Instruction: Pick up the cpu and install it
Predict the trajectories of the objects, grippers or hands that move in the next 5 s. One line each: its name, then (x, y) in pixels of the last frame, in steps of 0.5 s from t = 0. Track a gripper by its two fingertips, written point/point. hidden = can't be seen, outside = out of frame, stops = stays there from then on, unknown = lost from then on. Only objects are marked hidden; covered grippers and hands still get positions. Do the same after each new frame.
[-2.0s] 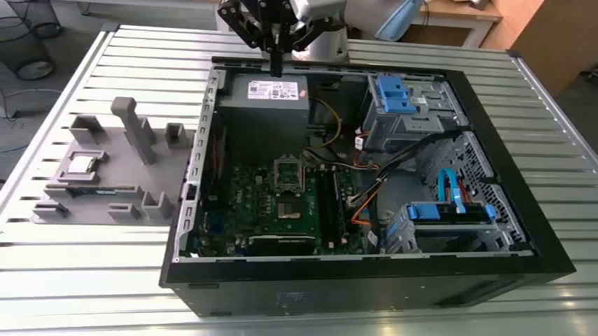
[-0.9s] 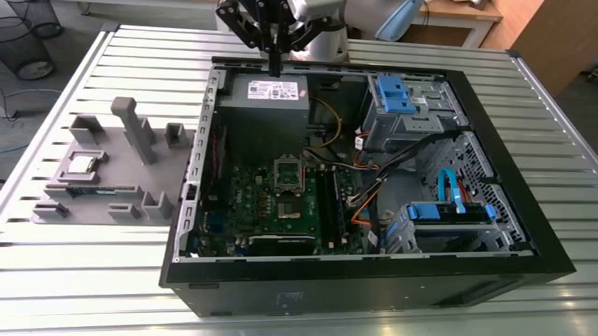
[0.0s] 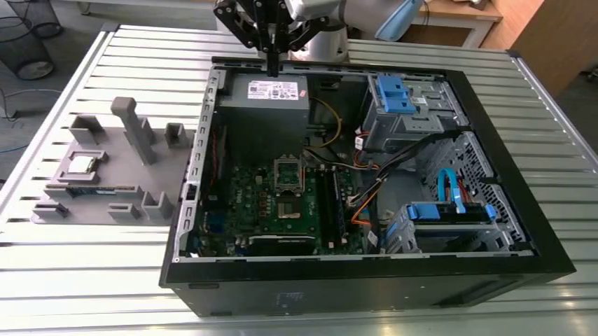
gripper: (274, 77)/(274, 77) (274, 77)/(274, 77) (271, 77)/(271, 77) (267, 77)/(267, 77) (263, 76)/(262, 76) (257, 76)/(257, 76) (252, 76)/(251, 76) (245, 76)/(244, 76) (238, 76)/(237, 76) (230, 76)/(230, 76) (221, 75)/(221, 75)

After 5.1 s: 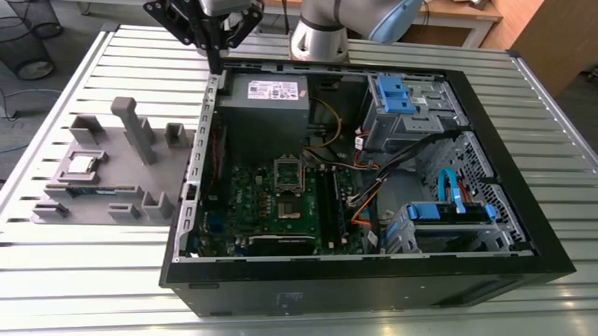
gripper: (220, 75)/(219, 75) (212, 75)/(211, 75) (204, 75)/(203, 75) (199, 75)/(199, 75) (199, 75)/(198, 75) (197, 75)/(197, 75) (195, 75)/(195, 75) (194, 75)/(193, 75) (192, 75)/(192, 75) (189, 75)/(188, 75) (184, 75)/(184, 75)

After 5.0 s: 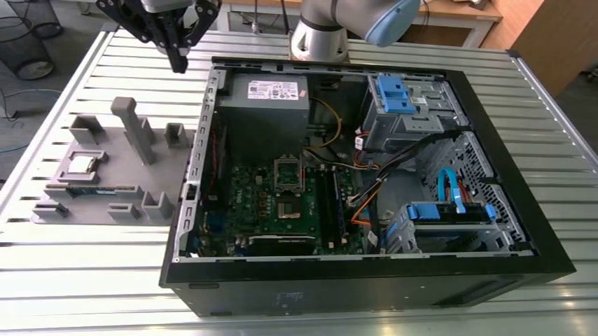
gripper: (184, 75)/(184, 75) (178, 74)/(178, 74) (172, 74)/(172, 74) (166, 74)/(166, 74) (160, 74)/(159, 74) (153, 74)/(153, 74) (147, 74)/(147, 74) (140, 74)/(140, 74) (133, 73)/(133, 73) (126, 73)/(126, 73) (119, 73)/(119, 73)

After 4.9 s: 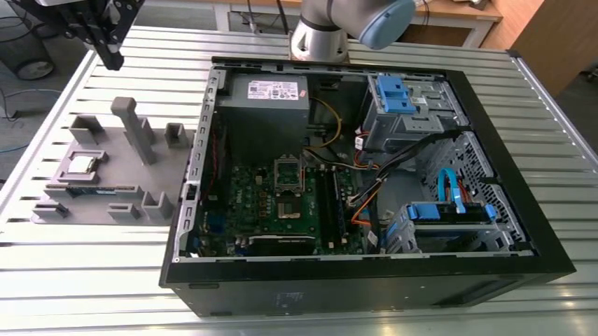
gripper: (121, 73)/(120, 73) (114, 73)/(114, 73) (109, 73)/(109, 73) (105, 73)/(105, 73) (104, 73)/(103, 73) (104, 73)/(103, 73) (102, 74)/(101, 74) (98, 77)/(98, 77) (96, 79)/(96, 79) stops

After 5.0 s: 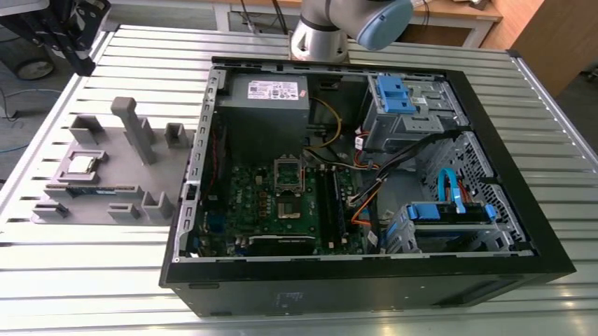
gripper: (94, 79)/(93, 79) (92, 80)/(92, 80) (91, 80)/(90, 80) (90, 80)/(89, 80) (89, 80)/(89, 80) (88, 80)/(87, 80) (87, 80)/(86, 80) (83, 80)/(82, 80) (83, 80)/(82, 80) (80, 80)/(79, 80) (77, 81)/(76, 81)

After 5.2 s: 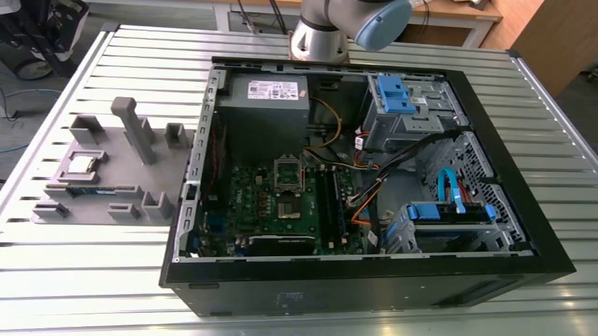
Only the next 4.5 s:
gripper: (76, 82)/(75, 82) (74, 83)/(73, 83) (72, 85)/(71, 85) (71, 86)/(70, 86) (69, 87)/(69, 87) (68, 87)/(68, 87) (67, 87)/(67, 87) stops

